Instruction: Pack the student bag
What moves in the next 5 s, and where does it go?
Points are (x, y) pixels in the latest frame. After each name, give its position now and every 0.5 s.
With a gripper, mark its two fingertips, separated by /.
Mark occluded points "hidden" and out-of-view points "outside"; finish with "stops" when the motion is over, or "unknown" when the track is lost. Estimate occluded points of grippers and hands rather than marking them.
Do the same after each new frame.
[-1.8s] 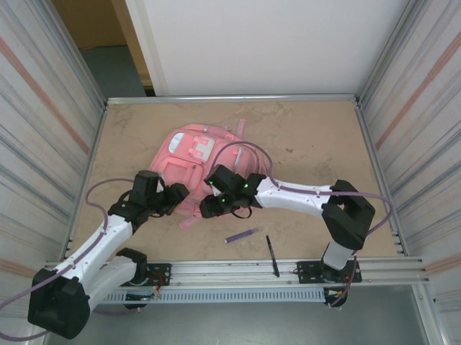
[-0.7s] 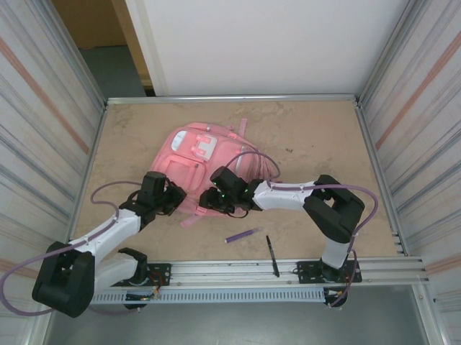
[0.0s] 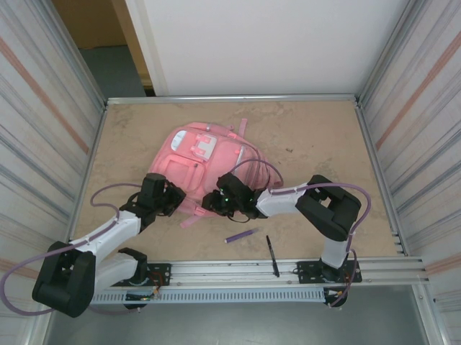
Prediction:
pink backpack: (211, 168) (211, 168) (211, 168) (210, 168) (209, 168) (207, 170) (205, 169) (203, 159) (202, 148) (201, 143) (201, 143)
robot's left gripper: (187, 195)/(187, 194) (187, 195)/(187, 195) (188, 195)/(188, 195) (188, 195)/(188, 195) (187, 196)/(187, 196) (184, 199)/(184, 198) (179, 196)/(179, 196) (174, 184)/(175, 184) (173, 153)/(174, 152) (193, 178)/(200, 171) (200, 182)/(206, 175)
robot's right gripper: (202, 205)/(206, 207) (203, 202)/(207, 204) (203, 200)/(207, 202) (202, 199)/(205, 201) (198, 197)/(199, 198) (206, 199)/(207, 199) (226, 200)/(226, 200) (242, 183)/(242, 183) (236, 174)/(239, 172) (246, 160)/(271, 157) (241, 166)/(257, 165)

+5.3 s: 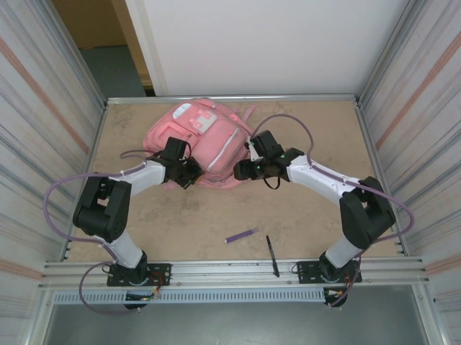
pink backpack: (200, 143) (201, 145) (202, 146) (203, 148) (204, 149) (204, 149) (202, 149) (197, 149) (199, 150) (201, 151) (204, 151)
robot's left gripper: (204, 175)/(205, 175) (208, 171)/(208, 170) (209, 172)/(209, 172) (208, 175)/(208, 174) (208, 177)/(208, 176) (209, 176)/(209, 176) (210, 175)/(210, 175) (211, 175)/(211, 175) (212, 176)/(213, 174) (205, 178)/(216, 177) (220, 169)/(235, 177)
robot's right gripper: (236, 173)/(249, 172) (225, 175)/(235, 173) (223, 181)/(232, 179) (226, 173)/(234, 173) (225, 183)/(232, 183) (226, 184)/(234, 183) (233, 180)/(240, 179) (238, 174)/(247, 174) (233, 175)/(240, 175) (236, 171)/(246, 174) (266, 157)/(278, 162)

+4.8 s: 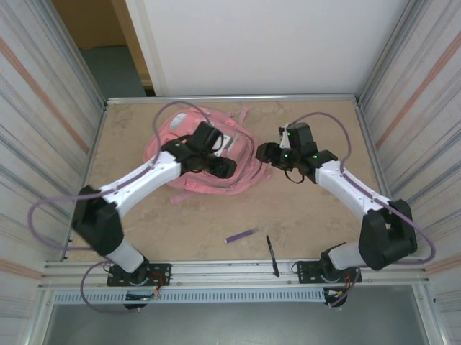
pink backpack: (204, 152) (203, 151) (203, 151) (202, 150) (202, 151) (202, 149) (201, 149) (202, 151) (203, 152) (208, 150) (219, 147)
robot's left gripper: (219, 163)/(234, 169) (221, 168)/(231, 174) (226, 170)/(231, 174) (223, 155)/(225, 156) (222, 156)/(224, 156) (222, 155)/(223, 156) (220, 155)/(221, 155) (219, 158)/(220, 159) (220, 164)/(220, 164) (210, 149)/(212, 150) (189, 156)/(201, 153)
robot's right gripper: (256, 154)/(267, 158) (262, 165)/(273, 170) (257, 170)/(267, 175) (239, 173)/(250, 176) (227, 180)/(235, 178) (225, 174)/(232, 173) (230, 173)/(230, 173) (234, 177)/(234, 177) (248, 159)/(249, 159) (251, 152)/(251, 152) (228, 176)/(229, 176)

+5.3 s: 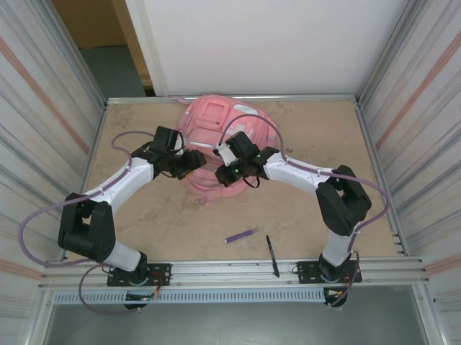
pink backpack: (226, 144) (223, 147) (219, 149) (215, 149) (212, 157) (214, 158) (215, 159) (221, 161) (225, 162) stops
robot's left gripper: (196, 170)/(207, 163) (200, 165)/(200, 165) (182, 161)/(182, 161) (161, 157)/(168, 150) (177, 178)/(185, 170) (179, 173)/(179, 173) (185, 175)/(185, 175) (192, 177)/(192, 177) (197, 176)/(197, 175) stops
robot's right gripper: (216, 178)/(216, 177) (213, 181)/(213, 181) (231, 180)/(231, 180) (223, 176)/(223, 176) (208, 188)/(208, 188) (221, 192)/(221, 191) (237, 186)/(241, 184) (227, 180)/(234, 175) (220, 184)/(229, 177) (220, 188)/(229, 180) (215, 186)/(220, 179)

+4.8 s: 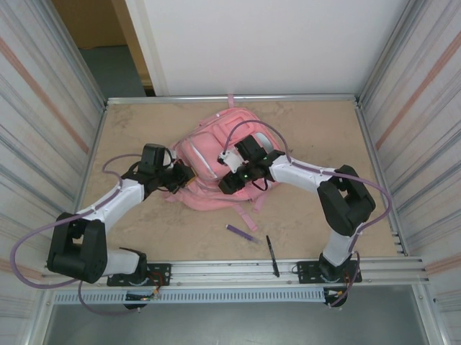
pink backpack: (225, 160) (227, 160) (228, 158) (229, 156) (229, 156) (229, 157) (232, 156) stops
robot's left gripper: (198, 176)/(199, 176) (200, 176)/(200, 175) (201, 174)/(201, 174) (203, 174)/(203, 174) (203, 173)/(203, 173) (204, 174)/(204, 174) (205, 180)/(210, 174) (203, 180)/(211, 177) (208, 181)/(216, 181) (213, 187)/(219, 187) (219, 188)/(219, 188)
robot's right gripper: (218, 188)/(225, 181) (213, 186)/(219, 179) (216, 183)/(224, 176) (225, 175)/(236, 172) (214, 183)/(223, 178) (215, 183)/(217, 181) (205, 185)/(211, 183) (223, 182)/(232, 179) (240, 170)/(250, 167) stops

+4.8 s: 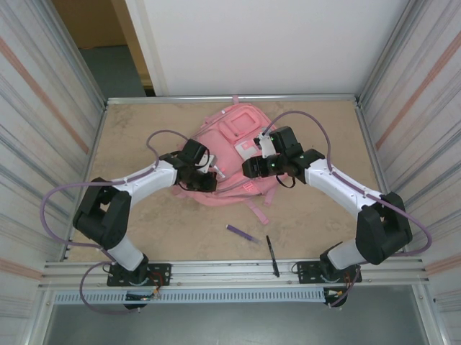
pink backpack: (234, 156) (234, 156) (235, 156) (237, 154) (247, 148) (247, 148) (247, 149) (246, 151) (248, 153) stops
robot's left gripper: (217, 188)/(218, 188) (219, 185)/(219, 185) (219, 185)/(219, 185) (202, 170)/(202, 170) (214, 170)/(223, 172) (223, 177)/(231, 179) (231, 176)/(232, 176) (214, 166)/(215, 166) (226, 170)/(227, 170) (225, 174)/(226, 174) (197, 174)/(197, 174)
robot's right gripper: (242, 169)/(253, 167) (234, 173)/(242, 163) (219, 181)/(219, 170) (225, 174)/(225, 173) (237, 168)/(236, 167) (237, 170)/(236, 169) (237, 168)/(237, 167) (239, 170)/(239, 169) (227, 176)/(228, 160) (232, 172)/(232, 171) (234, 176)/(233, 175)

